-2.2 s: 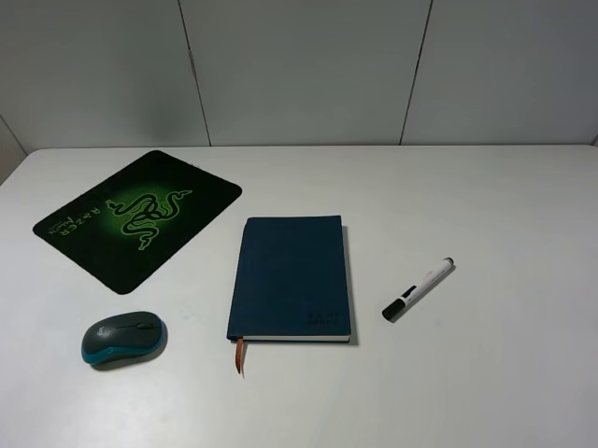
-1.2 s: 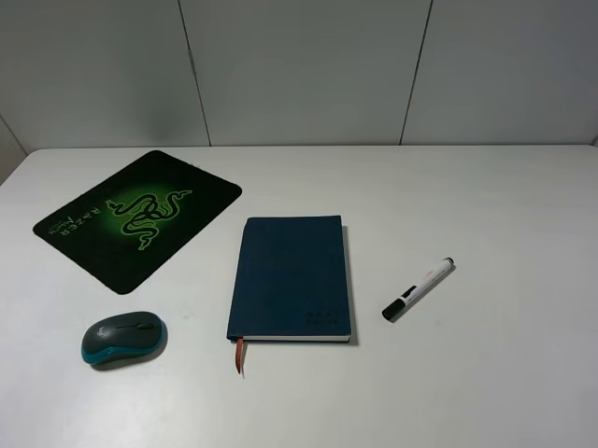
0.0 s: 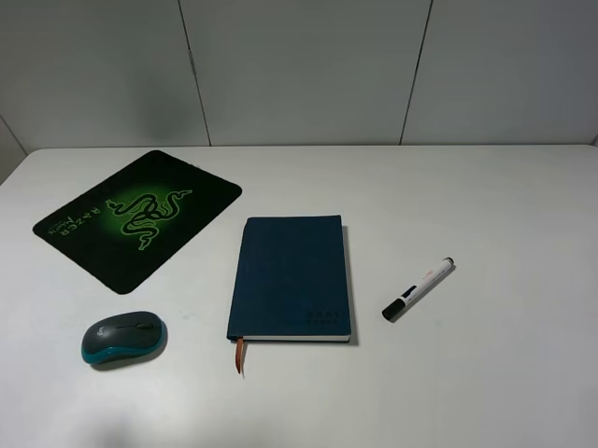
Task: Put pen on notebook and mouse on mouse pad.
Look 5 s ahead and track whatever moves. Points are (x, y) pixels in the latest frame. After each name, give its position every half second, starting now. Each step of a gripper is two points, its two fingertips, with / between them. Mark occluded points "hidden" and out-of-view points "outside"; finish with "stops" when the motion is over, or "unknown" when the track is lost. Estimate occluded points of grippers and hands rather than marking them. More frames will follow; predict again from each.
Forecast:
grey and teal computer mouse: (122, 338) (122, 338) (122, 338) (122, 338) (122, 338) (122, 338) (122, 338) (122, 338) (118, 335) (100, 314) (89, 264)
left gripper: outside outside (101, 358)/(90, 284) (117, 364)/(107, 293) (125, 375)/(115, 304) (132, 383)/(120, 313) (133, 379)/(121, 316) (124, 374)/(118, 325) (123, 368)/(114, 320) (101, 346)/(96, 298) (95, 292)/(86, 249)

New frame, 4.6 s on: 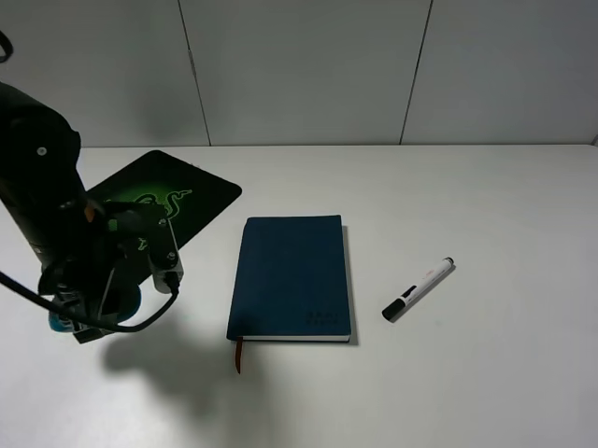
grey and teal computer mouse: (94, 307) (87, 247) (80, 187) (123, 175) (127, 196) (134, 203) stops
left gripper: (93, 340)/(90, 290) (96, 273)/(85, 233) (99, 207)/(79, 175) (141, 192)/(122, 167) (145, 209)/(122, 188) (152, 214)/(129, 194) (154, 216)/(129, 195) (163, 216)/(120, 189) (159, 199)/(109, 172) (123, 170)/(64, 142) (72, 118)/(12, 89)

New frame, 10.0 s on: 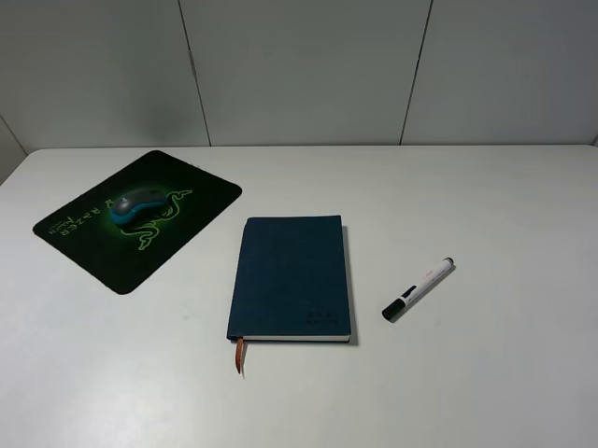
white marker pen with black cap: (419, 289) (419, 289) (419, 289) (419, 289) (419, 289) (419, 289) (419, 289) (419, 289) (419, 289) (419, 289) (430, 296)
right gripper: outside outside (591, 189)/(596, 179) (505, 182)/(580, 171) (452, 220)/(545, 211) (427, 238)/(518, 242) (405, 256)/(483, 270) (398, 274)/(472, 290) (395, 282)/(466, 297) (396, 283)/(466, 297) (420, 288)/(445, 293)

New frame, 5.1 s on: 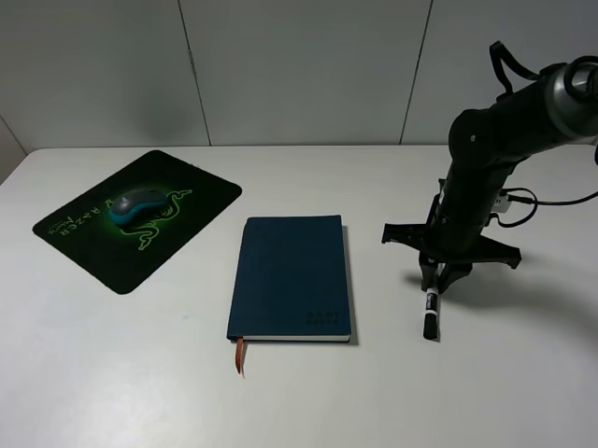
white marker pen with black cap: (433, 298) (434, 299) (446, 278) (442, 264) (389, 246) (323, 252) (295, 257) (299, 266) (299, 269) (296, 270) (306, 268)
right gripper: (425, 289)/(439, 292) (426, 290)/(441, 293) (436, 270)/(453, 273) (430, 254)/(450, 256) (377, 235)/(396, 237) (313, 241)/(329, 242) (286, 250)/(303, 251) (290, 260)/(306, 260) (287, 264)/(313, 261) (266, 268)/(333, 257) (268, 262)/(335, 252)

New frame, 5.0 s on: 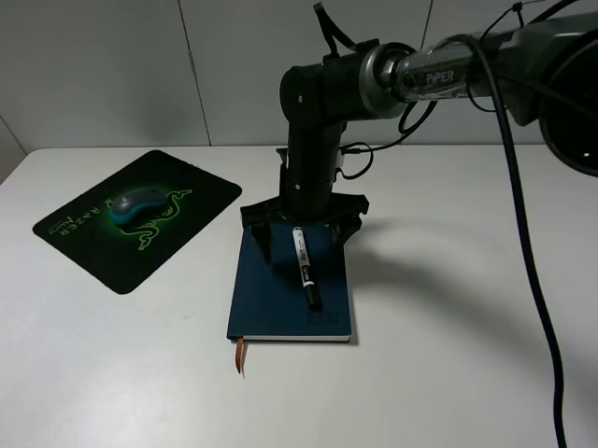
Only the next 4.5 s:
right gripper: (268, 262)/(335, 252) (267, 229)/(336, 219) (272, 206)/(347, 181) (335, 227)/(413, 185) (440, 292)/(523, 230) (540, 371)/(596, 294) outside outside outside outside

